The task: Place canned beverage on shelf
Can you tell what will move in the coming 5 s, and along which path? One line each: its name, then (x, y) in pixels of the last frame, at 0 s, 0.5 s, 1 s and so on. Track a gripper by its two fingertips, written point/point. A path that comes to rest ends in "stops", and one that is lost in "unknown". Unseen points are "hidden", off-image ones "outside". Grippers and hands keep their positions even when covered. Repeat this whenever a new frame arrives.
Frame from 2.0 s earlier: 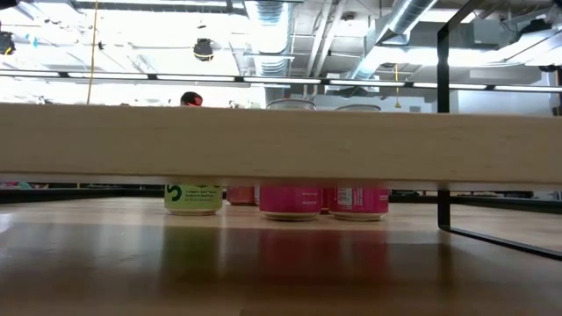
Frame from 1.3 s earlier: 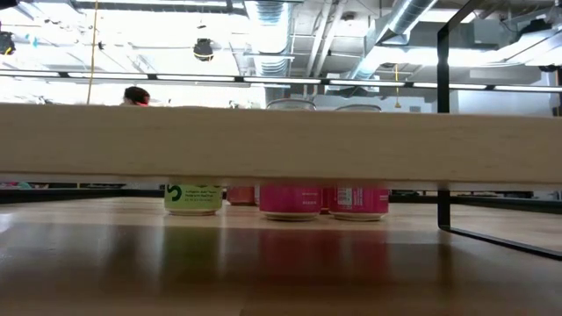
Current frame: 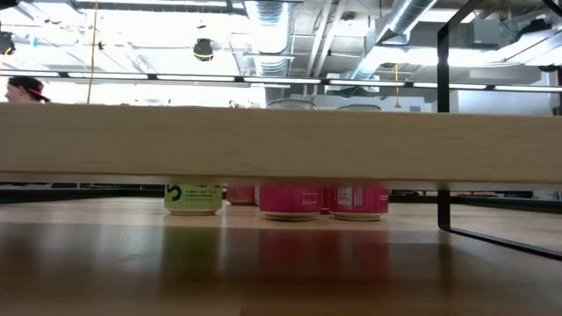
left gripper: outside outside outside outside outside (201, 113)/(210, 114) (191, 118)/(205, 118) (182, 138)/(210, 140) (185, 145)/(215, 146) (188, 152)/(220, 152) (193, 155)/(223, 155)

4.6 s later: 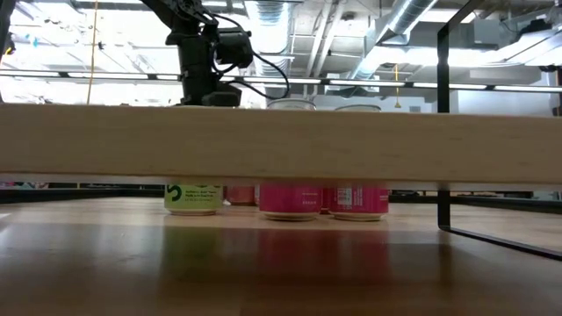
silver Diet Coke can: hidden hidden hidden hidden (147, 7) (49, 0) (14, 0) (14, 7) (14, 14) (9, 25) (7, 35)
left gripper: (189, 154)/(221, 154) (194, 156)/(224, 155) (200, 158)/(226, 156) outside outside outside outside outside outside outside outside

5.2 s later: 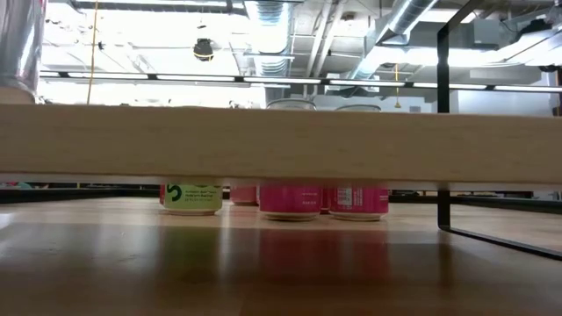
silver Diet Coke can: (7, 39) (4, 48) (2, 53) stops
left gripper: outside (0, 0)/(35, 3) (0, 0)/(32, 7) (0, 0)/(35, 14) (0, 0)/(32, 4) outside outside outside outside outside outside
right gripper: outside outside outside outside outside outside outside outside (77, 47)/(90, 57) (73, 43)/(86, 54) (57, 29)/(70, 42)

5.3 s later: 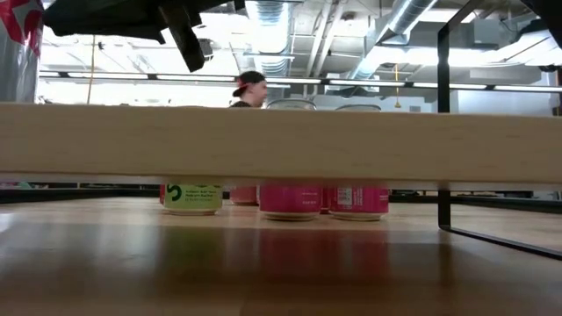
right gripper: (43, 18)/(57, 32) (36, 7)/(52, 21) outside outside outside outside (286, 139)/(290, 136) (289, 137)/(293, 135) (293, 136)/(298, 133) stops

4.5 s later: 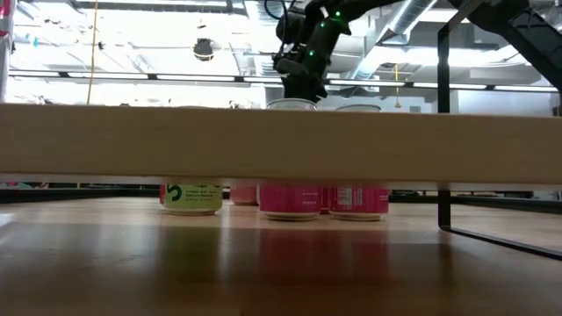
silver Diet Coke can: hidden hidden hidden hidden (266, 68) (241, 30) (271, 52) (272, 55) (241, 70) (241, 71) (233, 73)
right gripper: (297, 134)/(302, 132) (295, 134)/(300, 132) (293, 134)/(298, 132) (288, 110)/(295, 107) outside outside (286, 31)/(296, 35) (280, 19)/(292, 25) (247, 18)/(284, 29) outside outside

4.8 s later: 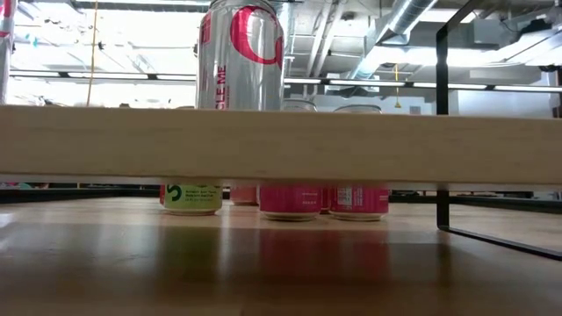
silver Diet Coke can: (241, 72) (222, 74) (204, 75) (186, 77) (186, 77) (186, 77) (186, 77) (186, 77) (172, 75) (148, 72) (119, 57)
right gripper: outside outside outside outside outside outside outside (182, 13)/(197, 28) (167, 10)/(191, 26) (142, 5)/(181, 22) outside

